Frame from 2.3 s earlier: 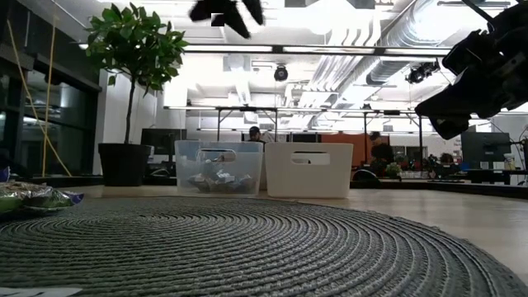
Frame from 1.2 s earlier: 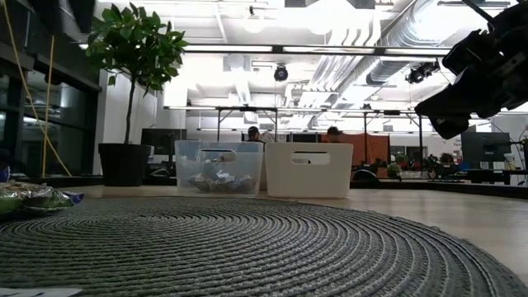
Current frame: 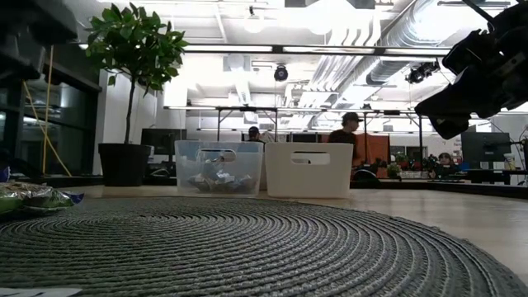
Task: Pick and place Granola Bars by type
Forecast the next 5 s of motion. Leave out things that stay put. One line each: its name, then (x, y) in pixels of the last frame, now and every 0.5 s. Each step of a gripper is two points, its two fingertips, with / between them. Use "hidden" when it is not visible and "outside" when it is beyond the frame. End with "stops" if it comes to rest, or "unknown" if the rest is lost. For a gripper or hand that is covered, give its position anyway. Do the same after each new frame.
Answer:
blue granola bar: (2, 175) (2, 175) (2, 175) (2, 175) hidden hidden hidden (40, 79) hidden hidden hidden
robot's left gripper: outside outside outside outside outside outside outside (72, 14)/outside outside outside (318, 68)/(322, 61)

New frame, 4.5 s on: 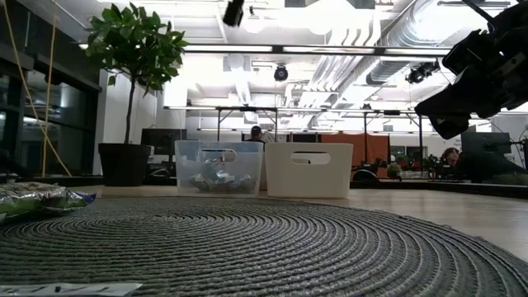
blue granola bar: hidden hidden (315, 109) (303, 133) (301, 152) hidden hidden hidden hidden hidden hidden
robot's left gripper: outside (318, 68)/(322, 61) (308, 122)/(314, 117) (303, 142)/(309, 138) (303, 143)/(310, 138) (297, 146)/(314, 136) (302, 127)/(318, 114) (286, 42)/(300, 22) outside outside outside

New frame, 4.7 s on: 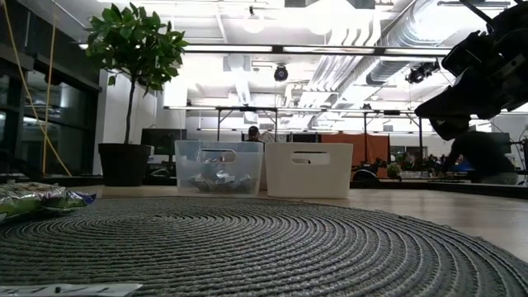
green granola bar: (40, 201) (40, 201) (40, 201) (40, 201) (40, 201) (42, 203) (50, 205) (54, 161) hidden hidden (313, 42)
robot's left gripper: outside outside outside outside/(36, 97) (12, 120)/(77, 118) outside/(37, 178) outside/(26, 185) outside/(28, 154) outside outside (323, 32)/(331, 24)

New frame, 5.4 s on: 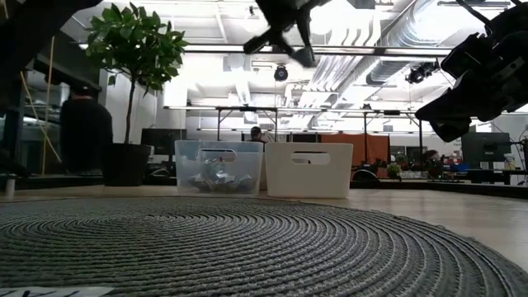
green granola bar: (304, 57) (294, 143) hidden hidden hidden hidden hidden hidden hidden hidden hidden
robot's left gripper: (304, 67)/(311, 62) (291, 135)/(300, 132) (293, 152)/(302, 148) (304, 147)/(313, 143) (333, 119)/(340, 112) (336, 53)/(340, 47) outside outside outside outside outside

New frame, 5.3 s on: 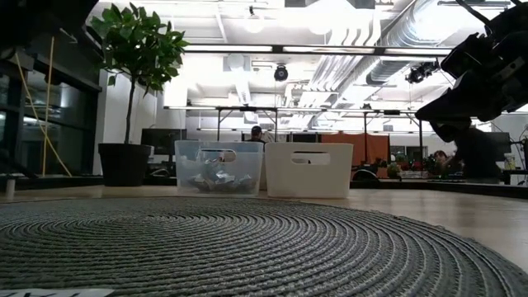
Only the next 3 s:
robot's left gripper: outside (123, 4)/(123, 4) (133, 32)/(133, 32) (138, 86)/(138, 86) (139, 89)/(139, 89) stops

